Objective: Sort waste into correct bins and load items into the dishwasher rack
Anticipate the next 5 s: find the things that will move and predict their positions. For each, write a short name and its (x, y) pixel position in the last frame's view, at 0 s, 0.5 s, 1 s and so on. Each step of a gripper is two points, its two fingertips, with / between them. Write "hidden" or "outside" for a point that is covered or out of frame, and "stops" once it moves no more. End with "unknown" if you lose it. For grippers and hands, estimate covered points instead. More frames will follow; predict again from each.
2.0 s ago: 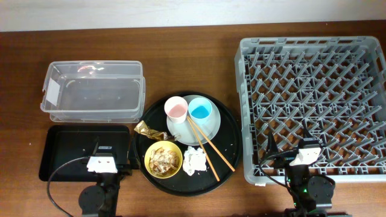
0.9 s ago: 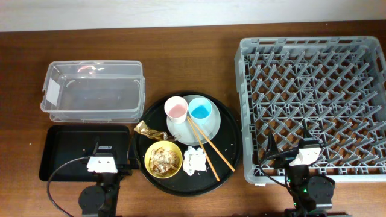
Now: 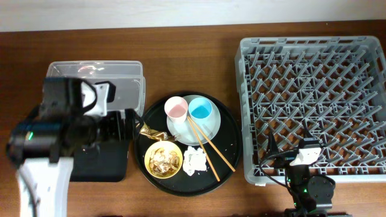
gold foil wrapper: (156, 133) (156, 134) (156, 134) (157, 134) (148, 129) (123, 115) (98, 101) (92, 98) stops
robot's left gripper: (110, 127)/(142, 123) (127, 143)/(144, 133) (138, 141)/(149, 131) (146, 143)/(154, 134) (150, 126)/(150, 126) (87, 85)/(87, 85) (75, 95)/(91, 77) (142, 119)/(168, 111) (175, 142)/(201, 149) (176, 145)/(199, 160) (180, 149)/(203, 164)

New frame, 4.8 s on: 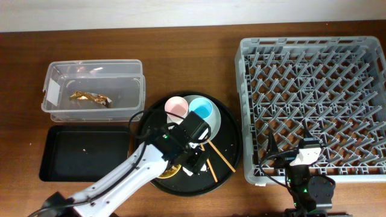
crumpled white napkin: (194, 160) (194, 160) (194, 160) (194, 158) (195, 156) (164, 122) (120, 83) (123, 97) stops
robot's left gripper: (177, 145)/(200, 161) (184, 151)/(206, 167) (190, 153)/(205, 166) (190, 155)/(204, 167) (192, 160)/(195, 162) (190, 121)/(190, 121) (117, 79)/(119, 79) (105, 82)/(135, 77) (161, 139)/(162, 139) (176, 157)/(188, 159) (171, 159)/(180, 160)

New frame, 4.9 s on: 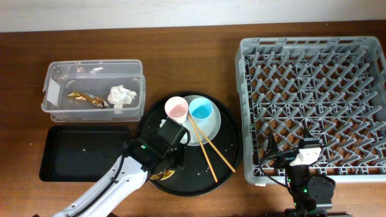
yellow bowl: (159, 161) (159, 161) (159, 160) (158, 157) (142, 148) (94, 139) (82, 134) (81, 133) (79, 134) (84, 138) (103, 146)
food scraps: (160, 163) (160, 163) (159, 162) (159, 159) hidden (76, 142) (83, 152) (86, 156) (86, 155) stops
robot's left gripper: (171, 158)/(181, 159) (172, 163)/(180, 163) (173, 161)/(180, 161) (174, 159)/(176, 159) (174, 148)/(174, 148) (93, 133)/(93, 133) (82, 129)/(82, 129) (76, 126)/(76, 126) (72, 131)/(72, 131) (82, 133)/(82, 133) (111, 139)/(111, 139)

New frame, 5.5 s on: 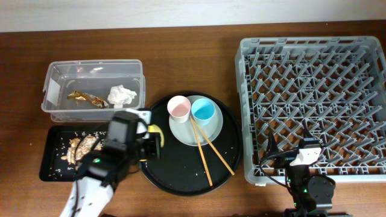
yellow bowl: (147, 142) (159, 151) stops
wooden chopstick: (201, 152) (201, 152) (201, 152) (201, 152) (201, 152) (201, 152) (201, 152) (207, 140) (228, 119) (253, 96) (253, 96)
robot's left gripper: (159, 139)/(159, 139) (168, 152)/(177, 153) (137, 112)/(150, 109) (85, 121)/(110, 103) stops
robot's right gripper: (271, 132)/(302, 129) (271, 132)/(302, 129) (265, 132)/(295, 126) (255, 121)/(279, 117) (203, 161)/(213, 155) (198, 161)/(206, 157) (199, 158)/(202, 157) (200, 148)/(200, 148) (262, 94)/(263, 94) (252, 98)/(261, 97) (217, 146)/(230, 138)

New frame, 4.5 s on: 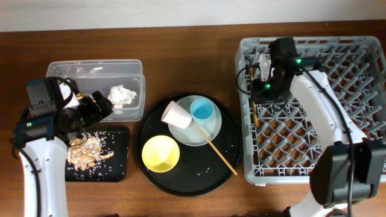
wooden chopstick: (214, 148) (214, 148) (214, 148) (215, 149) (218, 152) (230, 116) (239, 109) (248, 101) (254, 96) stops
robot's left gripper: (85, 121)/(110, 103) (85, 120)/(110, 103) (85, 121)/(110, 103) (85, 121)/(110, 103) (85, 121)/(110, 103) (85, 121)/(110, 103) (85, 121)/(110, 103) (85, 121)/(110, 103) (141, 111)/(164, 115) (166, 108)/(183, 119) (168, 118)/(180, 127)
robot's right gripper: (252, 98)/(261, 97) (217, 146)/(230, 138) (212, 162)/(223, 153) (218, 162)/(222, 159) (225, 166)/(226, 165) (236, 135)/(237, 135) (253, 102)/(257, 102) (243, 91)/(271, 89) stops

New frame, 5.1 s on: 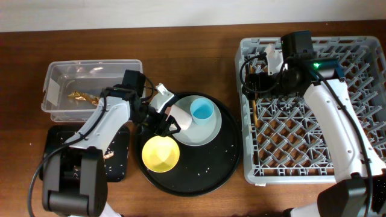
pink cup: (178, 117) (183, 115) (186, 113) hidden hidden (166, 95) (180, 101) (191, 106) stops
robot's left gripper: (167, 121)/(180, 130) (187, 119)/(198, 132) (187, 117)/(201, 130) (189, 121)/(199, 129) (192, 128)/(193, 129) (166, 103)/(166, 103) (168, 96)/(168, 96) (191, 112)/(191, 112) (192, 113)/(192, 113) (191, 112)/(191, 112) (192, 109)/(192, 112)
robot's right gripper: (243, 91)/(271, 89) (243, 91)/(271, 89) (243, 91)/(271, 89) (243, 91)/(271, 89) (243, 91)/(271, 89) (243, 91)/(271, 89) (222, 111)/(226, 105) (208, 127)/(208, 113) (199, 125)/(197, 109) (196, 115)/(195, 103) (197, 114)/(197, 106)

